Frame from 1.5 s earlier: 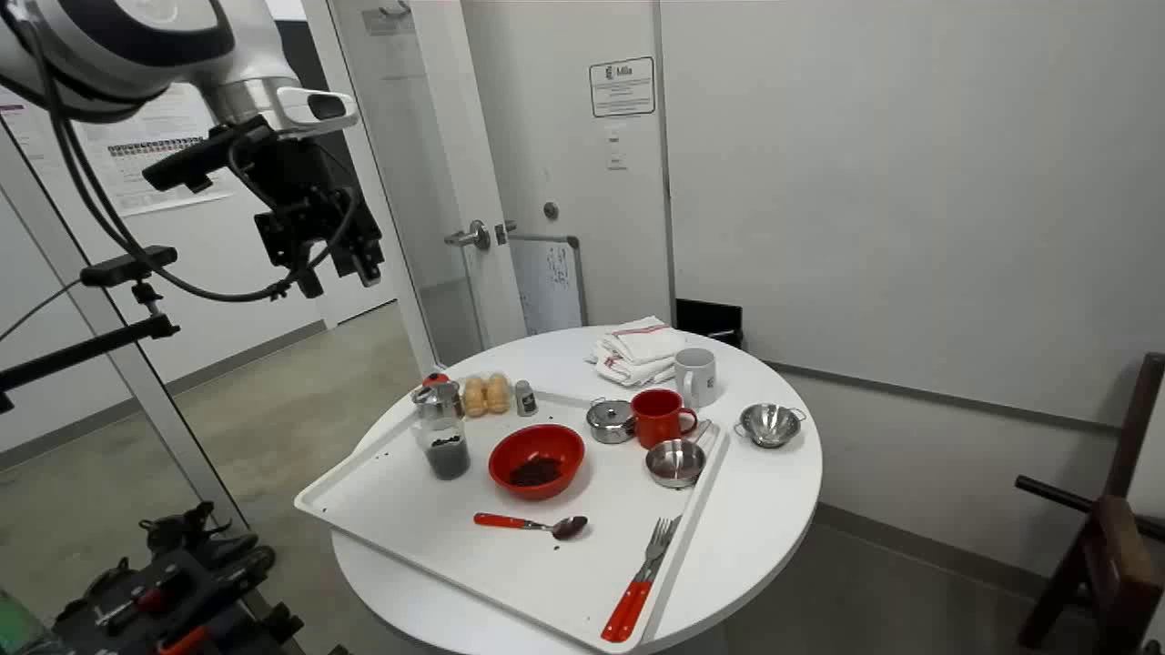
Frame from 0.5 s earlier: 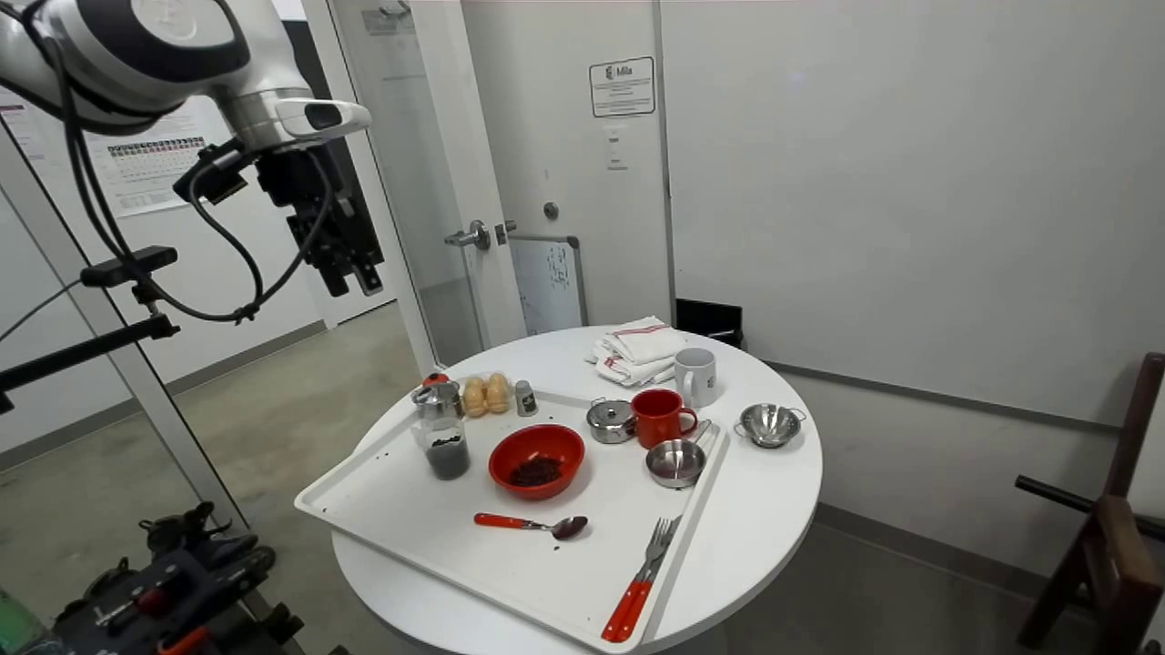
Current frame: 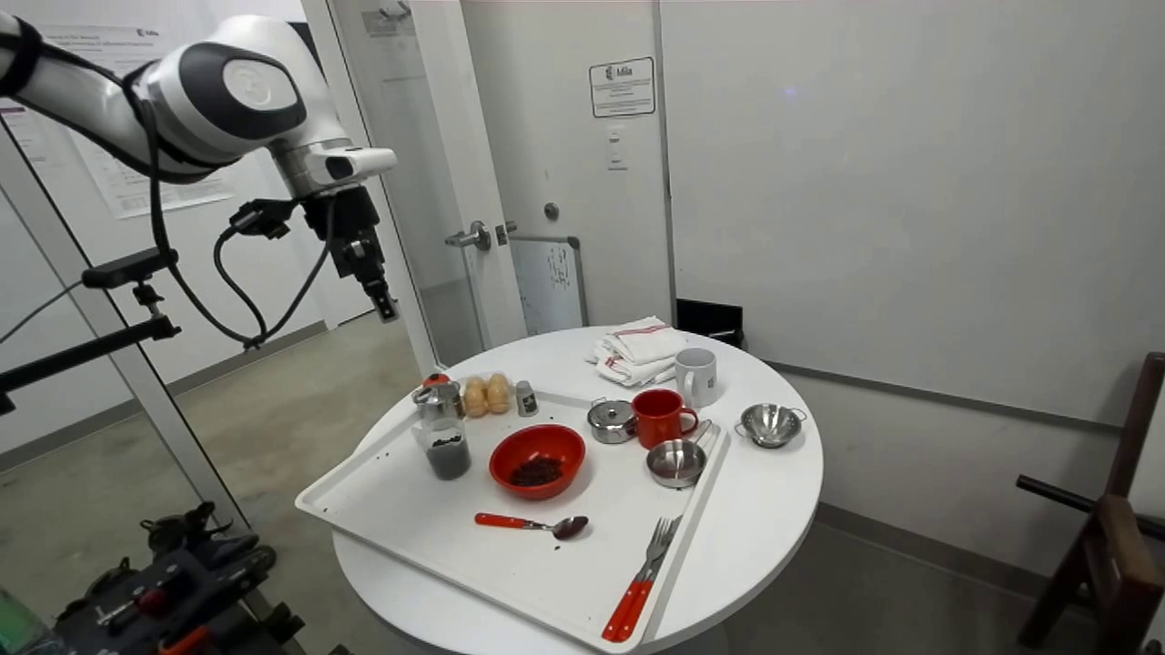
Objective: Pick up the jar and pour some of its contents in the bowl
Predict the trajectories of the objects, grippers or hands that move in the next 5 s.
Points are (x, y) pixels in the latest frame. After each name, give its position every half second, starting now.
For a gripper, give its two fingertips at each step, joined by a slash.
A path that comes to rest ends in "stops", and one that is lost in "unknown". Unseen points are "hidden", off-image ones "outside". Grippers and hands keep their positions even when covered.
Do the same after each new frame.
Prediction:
gripper: (396, 318)/(392, 308) (400, 335)/(409, 319) (392, 347)/(413, 328) (383, 383)/(411, 361) (404, 397)/(434, 373) (402, 397)/(432, 373) (396, 434)/(427, 414) (410, 451)/(441, 432) (421, 448)/(441, 435) (410, 442)/(441, 422) (418, 439)/(440, 424)

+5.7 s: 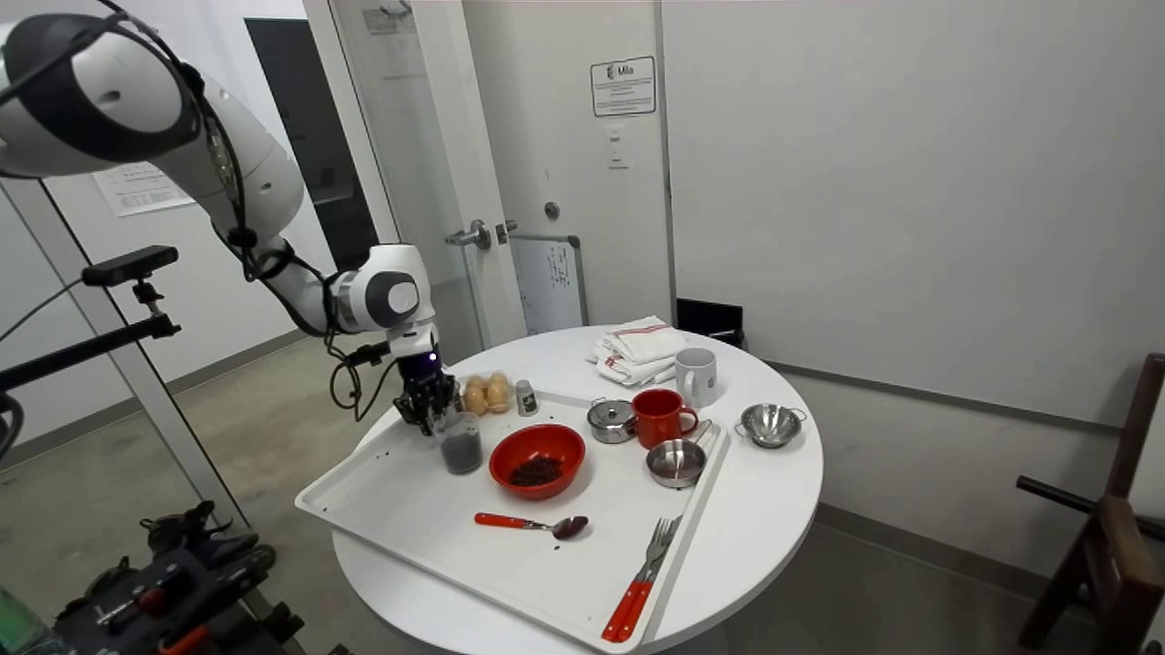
clear plastic jar with dark contents: (457, 442) (459, 432) (471, 415) (473, 396) (482, 378) (476, 397) (473, 394) (469, 392) (457, 395) stops
gripper: (433, 437)/(442, 431) (432, 429)/(440, 423) (444, 413)/(452, 407) (444, 394)/(449, 388) (452, 370)/(459, 364) (445, 390)/(452, 382) (440, 392)/(444, 384) (437, 391)/(441, 383) (424, 388)/(428, 381) (433, 374)/(437, 367) (428, 372)/(432, 365)

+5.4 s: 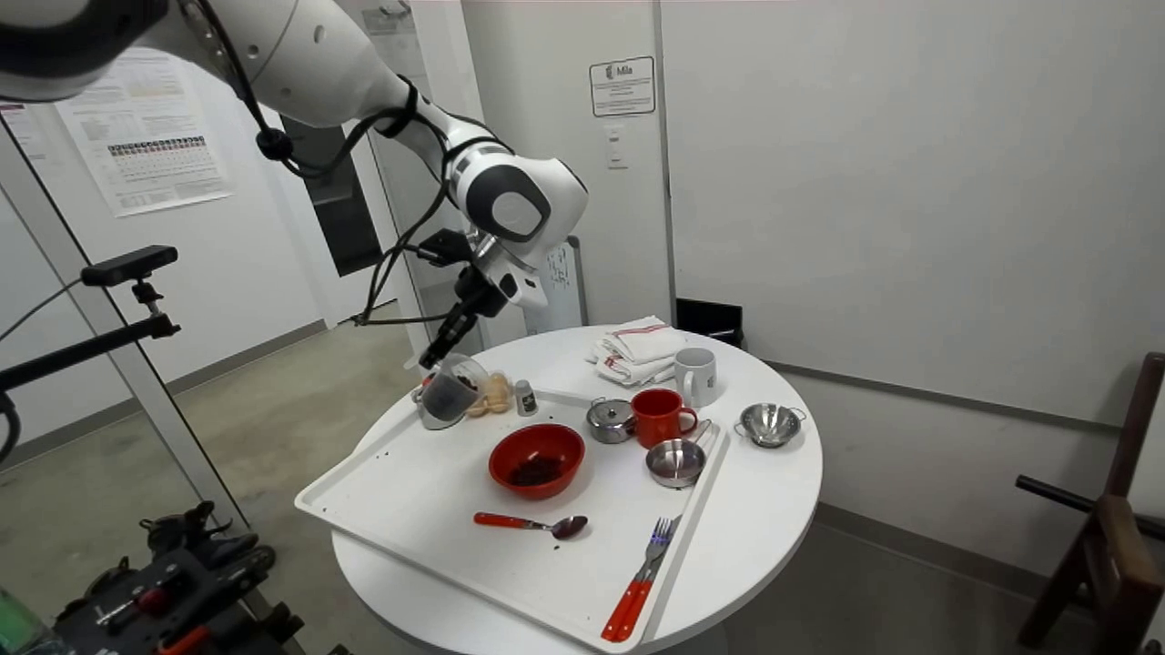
clear plastic jar with dark contents: (453, 388) (456, 377) (458, 373) (459, 372) (460, 368) (459, 366) (459, 366) (459, 366) (463, 369) (478, 380) (494, 392)
gripper: (425, 372)/(429, 365) (428, 358)/(432, 352) (432, 353)/(435, 347) (437, 352)/(439, 346) (441, 343)/(444, 338) (440, 344)/(442, 338) (440, 345)/(442, 338) (441, 342)/(443, 336) (450, 345)/(452, 339) (468, 358)/(471, 353) (466, 378)/(470, 375)

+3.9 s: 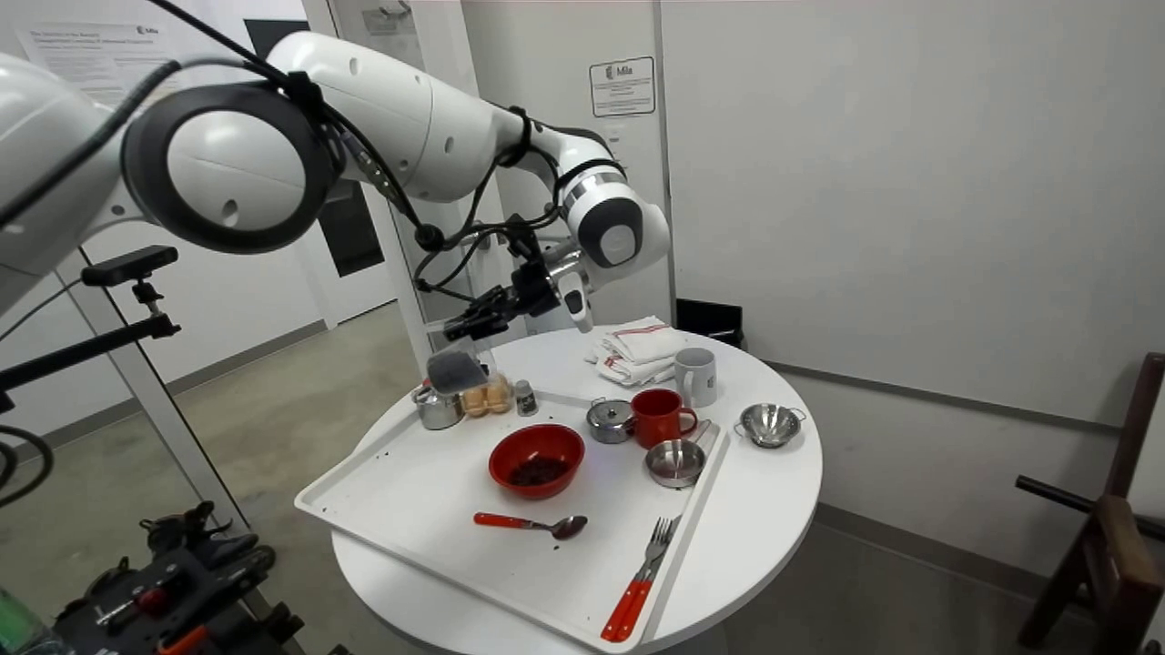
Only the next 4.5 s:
clear plastic jar with dark contents: (459, 366) (474, 377) (490, 389) (502, 401) (491, 418) (470, 454) (457, 460) stops
gripper: (444, 342)/(446, 336) (467, 354)/(469, 348) (465, 373)/(469, 370) (472, 392)/(477, 388) (461, 414)/(466, 408) (436, 453)/(441, 446) (418, 472)/(426, 460) (404, 484)/(423, 458) (411, 465)/(428, 436) (405, 441)/(409, 416)

